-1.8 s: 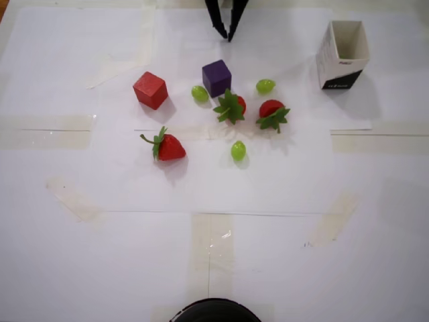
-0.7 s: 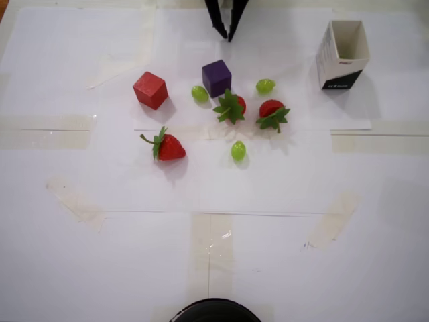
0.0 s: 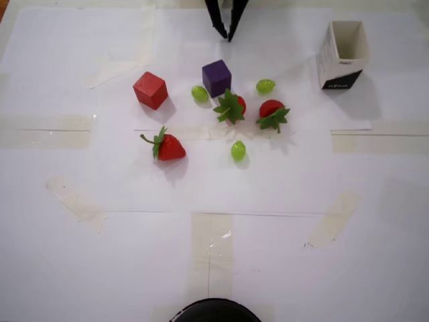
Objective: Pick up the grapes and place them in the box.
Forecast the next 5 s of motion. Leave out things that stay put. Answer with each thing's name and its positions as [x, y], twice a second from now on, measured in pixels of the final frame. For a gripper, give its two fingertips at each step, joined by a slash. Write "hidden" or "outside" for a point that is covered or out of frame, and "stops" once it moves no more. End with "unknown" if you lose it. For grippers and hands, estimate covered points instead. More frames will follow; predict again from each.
green grape: [265, 86] [265, 86] [265, 86] [265, 86] [265, 86] [265, 86] [265, 86] [264, 87] [264, 87] [266, 84] [298, 55]
black robot gripper: [225, 38]/[229, 41] [225, 38]/[229, 41] [224, 39]/[228, 43] [223, 30]/[227, 34] [240, 34]/[244, 37] [259, 53]/[272, 50] [257, 82]/[284, 72] [247, 93]/[275, 85] [251, 92]/[275, 85] [256, 89]/[276, 84] [288, 60]/[307, 53]

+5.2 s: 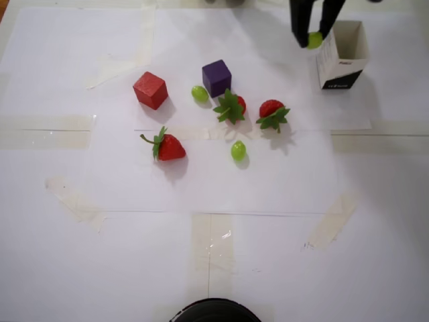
green grape: [313, 40] [359, 19] [347, 60] hidden hidden hidden hidden hidden hidden hidden hidden
purple cube: [217, 78] [217, 78] [217, 78] [217, 78] [217, 78] [217, 78] [222, 78] [227, 77] stops
black robot gripper: [304, 46]/[322, 38] [345, 25]/[361, 15] [349, 28]/[369, 17] [340, 34]/[369, 18] [247, 74]/[282, 65] [166, 94]/[197, 91] [179, 92]/[204, 89] [192, 90]/[211, 87] [191, 94]/[210, 91] [185, 97]/[205, 95] [183, 99]/[202, 97]

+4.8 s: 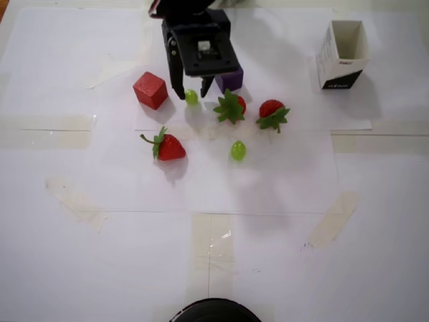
green grape: [191, 97] [193, 96] [204, 93] [273, 42] [322, 18] [359, 13] [366, 18] [351, 38] [344, 48] stops
black robot gripper: [182, 99]/[203, 97] [184, 99]/[200, 98] [196, 95]/[210, 93] [263, 48]/[278, 41] [312, 26]/[327, 17] [349, 21]/[363, 10] [355, 26]/[370, 14] [342, 38]/[363, 24] [334, 44]/[355, 33] [291, 72]/[300, 73] [250, 123]/[255, 125]

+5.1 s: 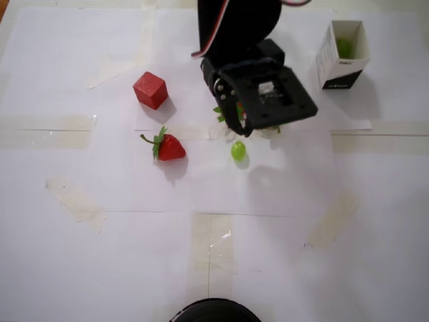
green grape: [239, 150] [239, 150] [239, 150] [240, 151] [243, 151] [244, 151] [248, 150] [280, 89] [344, 23] [345, 30] [345, 40]
black robot gripper: [241, 134]/[247, 136] [222, 149]/[241, 145] [225, 153]/[254, 146] [229, 156]/[257, 149] [234, 158]/[253, 152] [236, 158]/[253, 152] [241, 156]/[254, 152] [274, 96]/[289, 93] [339, 30]/[351, 24] [340, 34]/[353, 27] [342, 42]/[359, 30]

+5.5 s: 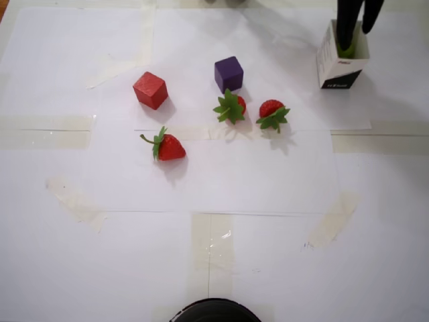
black robot gripper: [345, 50]/[366, 33] [322, 29]/[344, 18] outside [223, 19]/[227, 23] [224, 32]/[228, 35] [224, 38]/[228, 41] stops

